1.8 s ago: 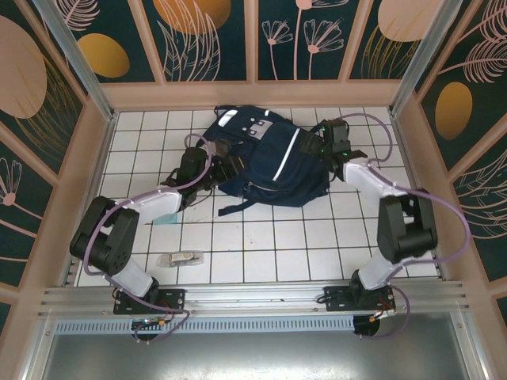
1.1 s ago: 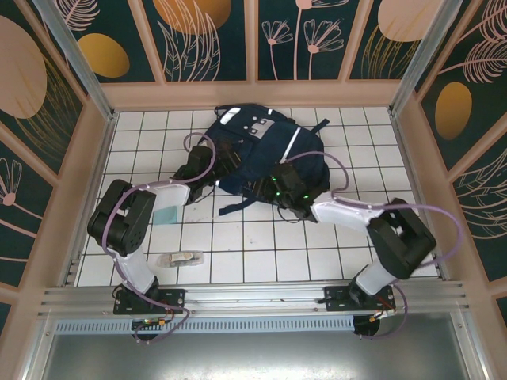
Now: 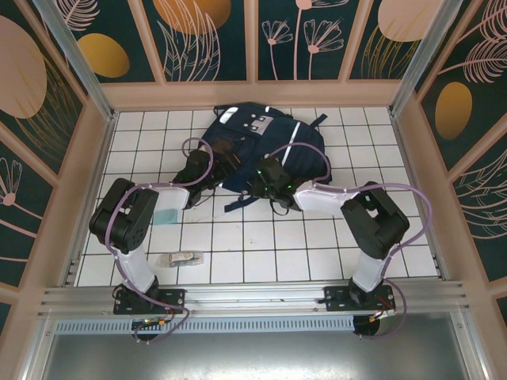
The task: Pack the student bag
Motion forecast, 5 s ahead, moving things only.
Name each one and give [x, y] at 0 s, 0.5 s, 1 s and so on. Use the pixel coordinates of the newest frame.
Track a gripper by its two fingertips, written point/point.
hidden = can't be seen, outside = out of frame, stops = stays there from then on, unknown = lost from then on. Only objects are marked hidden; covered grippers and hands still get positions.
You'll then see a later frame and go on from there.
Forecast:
navy blue backpack: [267, 153] [268, 149] [269, 145] [263, 147] [259, 148] [259, 147] [259, 146] [259, 146] [259, 147] [259, 148] [263, 152]
robot's left gripper: [223, 172]/[235, 161] [217, 160]/[230, 149] [215, 141]/[229, 131] [205, 155]/[223, 141] [235, 174]/[243, 164] [242, 167]/[243, 166] [245, 166]/[245, 165] [245, 165]/[245, 165] [243, 165]/[244, 164] stops
robot's right gripper: [259, 185]/[259, 185] [281, 191]/[282, 191] [287, 189]/[287, 189] [253, 189]/[254, 189] [254, 190]/[254, 190] [258, 188]/[258, 188] [247, 182]/[255, 181] [248, 185]/[259, 183] [258, 189]/[258, 189] [277, 192]/[278, 192] [300, 183]/[300, 183]

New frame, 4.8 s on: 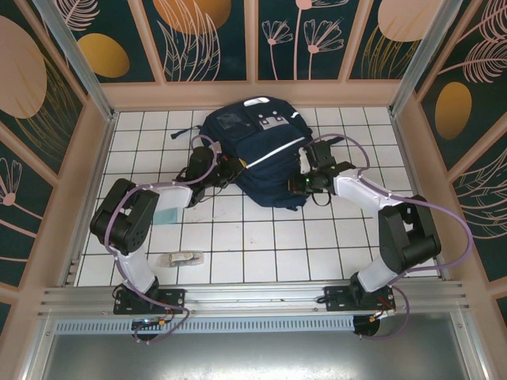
navy blue backpack: [259, 148] [269, 157] [278, 163] [283, 161] [282, 157] [276, 153] [273, 154] [270, 154] [269, 155] [273, 158] [276, 159]
robot's left gripper: [242, 165]/[242, 165] [234, 151]/[237, 148] [211, 143]/[227, 129] [227, 171]/[234, 160] [234, 166]/[234, 166] [229, 163]/[229, 163] [228, 162]/[228, 161] [220, 160]/[221, 159] [221, 163]/[221, 162] [223, 162]/[223, 161] [228, 163]/[228, 163]
robot's right gripper: [293, 186]/[293, 186] [280, 188]/[280, 188] [247, 191]/[248, 191] [243, 190]/[243, 190] [272, 203]/[273, 203] [312, 180]/[312, 180] [317, 175]/[318, 175] [308, 164]/[324, 164] [277, 171]/[292, 172] [268, 177]/[285, 179] [266, 191]/[279, 194]

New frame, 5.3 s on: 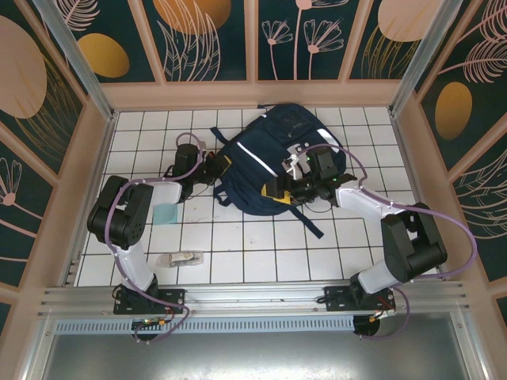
navy blue backpack: [278, 160] [276, 159] [276, 159] [269, 156] [269, 155] [271, 153] [273, 152] [275, 152] [268, 153] [258, 154] [259, 154]
robot's left gripper: [229, 163]/[230, 162] [220, 164]/[232, 154] [225, 167]/[240, 161] [250, 186]/[266, 182] [249, 187]/[266, 184] [251, 185]/[268, 184] [254, 184]/[258, 184] [249, 182]/[250, 182] [244, 176]/[244, 176] [260, 184]/[261, 184] [266, 184]/[266, 184]
robot's right gripper: [263, 193]/[273, 198] [288, 170]/[299, 176] [294, 170]/[303, 176] [285, 167]/[285, 168] [281, 164]/[282, 165] [282, 162]/[282, 162] [285, 161]/[285, 161] [288, 161]/[288, 161] [291, 158]/[291, 158] [298, 134]/[306, 141] [284, 162]/[290, 170]

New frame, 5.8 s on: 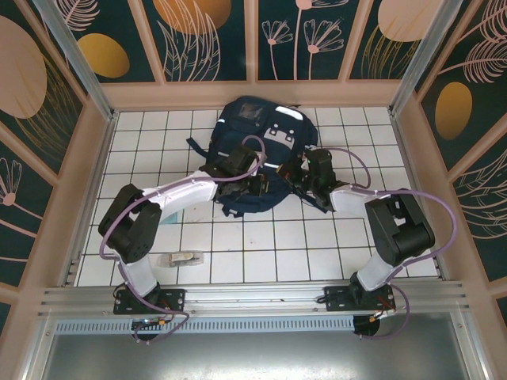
light blue sticky note pad: [165, 212] [165, 212] [165, 212] [165, 212] [165, 212] [165, 212] [165, 212] [165, 212] [169, 212] [176, 209] [182, 207]
robot's left gripper: [263, 186]/[264, 186] [224, 172]/[225, 172] [257, 188]/[257, 189] [279, 185]/[279, 185] [272, 187]/[272, 187] [256, 175]/[256, 175] [200, 166]/[227, 165] [154, 207]/[179, 196] [155, 213]/[180, 203] [174, 206]/[194, 194] [165, 209]/[189, 200]
robot's right gripper: [280, 170]/[280, 170] [293, 167]/[293, 167] [302, 137]/[312, 144] [299, 156]/[308, 166] [290, 165]/[290, 165] [293, 162]/[294, 162] [282, 160]/[302, 169] [284, 161]/[306, 169] [283, 161]/[305, 169] stops

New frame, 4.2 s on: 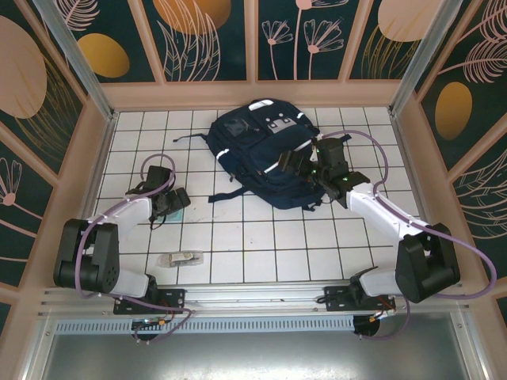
light blue sticky note pad: [171, 211] [180, 208] [183, 207] [184, 206] [186, 205] [195, 194] [208, 174] [217, 165] [219, 163] [249, 145] [341, 143]
robot's left gripper: [160, 211]/[183, 201] [167, 202]/[191, 190] [169, 208]/[193, 201] [171, 206]/[195, 199] [173, 205]/[197, 200] [179, 203]/[196, 198] [198, 171]/[211, 158] [210, 168]/[217, 152] [210, 171]/[215, 154] [204, 145]/[220, 128] [257, 141]/[279, 144]
robot's right gripper: [283, 160]/[305, 168] [280, 159]/[302, 167] [276, 162]/[297, 169] [274, 164]/[295, 171] [273, 165]/[294, 172] [268, 164]/[289, 170] [232, 179]/[249, 178] [213, 174]/[226, 172] [217, 171]/[218, 171] [242, 157]/[243, 157] [339, 150]/[340, 151]

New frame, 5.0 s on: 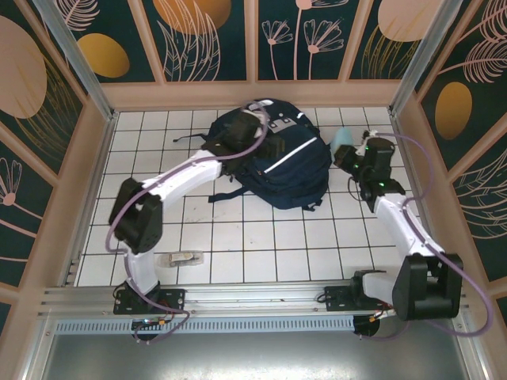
light blue sticky note pad: [341, 143] [356, 159] [349, 161] [318, 156] hidden hidden [292, 148] hidden hidden hidden hidden
robot's left gripper: [256, 141]/[278, 144] [284, 160]/[300, 172] [292, 164]/[292, 165] [290, 153]/[291, 153] [292, 151]/[292, 151] [287, 144]/[288, 144] [283, 145]/[292, 147] [210, 148]/[234, 142] [151, 162]/[172, 146] [145, 167]/[163, 149] [147, 166]/[164, 147]
robot's right gripper: [338, 150]/[339, 150] [353, 164]/[353, 165] [346, 166]/[346, 167] [319, 161]/[319, 162] [290, 152]/[290, 153] [300, 141]/[304, 154] [298, 164]/[311, 169] [230, 209]/[243, 199] [190, 246]/[198, 224] [185, 266]/[188, 241] [183, 261]/[185, 240]

